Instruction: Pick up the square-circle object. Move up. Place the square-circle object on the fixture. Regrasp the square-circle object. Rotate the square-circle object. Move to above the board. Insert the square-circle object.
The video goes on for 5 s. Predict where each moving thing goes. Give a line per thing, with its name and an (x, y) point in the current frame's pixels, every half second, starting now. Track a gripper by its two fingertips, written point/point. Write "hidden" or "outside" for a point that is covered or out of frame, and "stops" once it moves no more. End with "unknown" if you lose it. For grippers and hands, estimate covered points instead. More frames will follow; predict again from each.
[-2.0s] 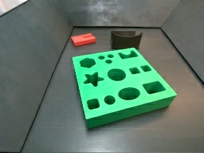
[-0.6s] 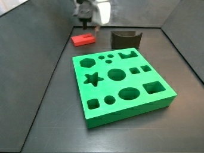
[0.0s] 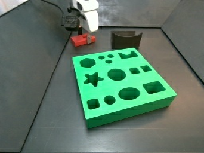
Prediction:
red square-circle peg: (84, 40) (82, 39) (82, 39) (82, 37) (82, 29) (81, 19) (80, 6) (78, 0) (87, 0) (99, 0) (111, 0)
gripper: (90, 42)/(81, 36) (88, 42)/(84, 39) (88, 41)/(84, 38) (88, 41)/(84, 38) (87, 33)/(84, 30) (87, 22)/(83, 20) (86, 9)/(82, 7) outside outside outside outside

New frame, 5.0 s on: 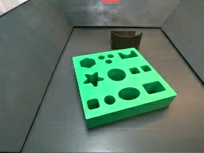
red square-circle peg: (111, 0) (117, 0) (125, 0) (126, 12) (126, 25) (127, 34) stops
gripper: outside (122, 2)/(113, 2) (130, 2)/(121, 2) (130, 16)/(121, 16) (129, 32)/(121, 32) (129, 38)/(121, 38) (136, 34)/(118, 33) (138, 20)/(119, 20) (142, 10)/(121, 8) (146, 2)/outside (145, 2)/outside

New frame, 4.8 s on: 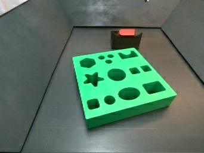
red square-circle peg: (127, 35) (127, 35) (127, 35) (127, 35) (127, 35) (127, 35) (127, 35) (127, 35) (125, 33) (120, 27) (112, 13)
gripper: (146, 2)/outside (145, 1)/outside outside outside outside (138, 10)/(117, 8) (135, 24)/(116, 24) (134, 34)/(116, 34) (134, 34)/(116, 34) (125, 30)/(117, 30) (116, 15)/(108, 15)

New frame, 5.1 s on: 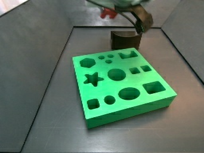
red square-circle peg: (110, 10) (99, 0) hidden (97, 0) (95, 0) (91, 0) (90, 0) stops
gripper: (115, 12)/(106, 12) outside outside outside outside outside outside outside outside outside outside

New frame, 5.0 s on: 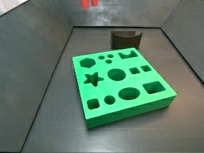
red square-circle peg: (89, 0) (89, 0) (90, 0) (89, 9) (90, 24) (91, 35) stops
gripper: outside outside outside (85, 7)/(95, 7) (86, 23)/(95, 23) (83, 34)/(99, 34) (81, 25)/(101, 25) (80, 17)/(101, 16) (81, 18)/(100, 15) (83, 19)/(98, 14) (86, 20)/(95, 14)

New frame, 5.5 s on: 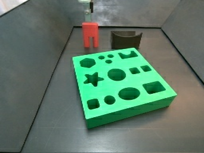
red square-circle peg: (91, 35) (91, 35) (91, 35) (91, 35) (91, 35) (91, 35) (89, 32) (85, 25) (81, 18) (77, 8) (73, 0)
gripper: (90, 20)/(91, 13) (93, 20)/(88, 14) (97, 20)/(85, 14) (99, 19)/(82, 15) (101, 17)/(81, 16) (101, 17)/(80, 17) (100, 28)/(81, 28) (95, 35)/(87, 35) (89, 23)/(80, 23) (83, 7)/(73, 8) outside

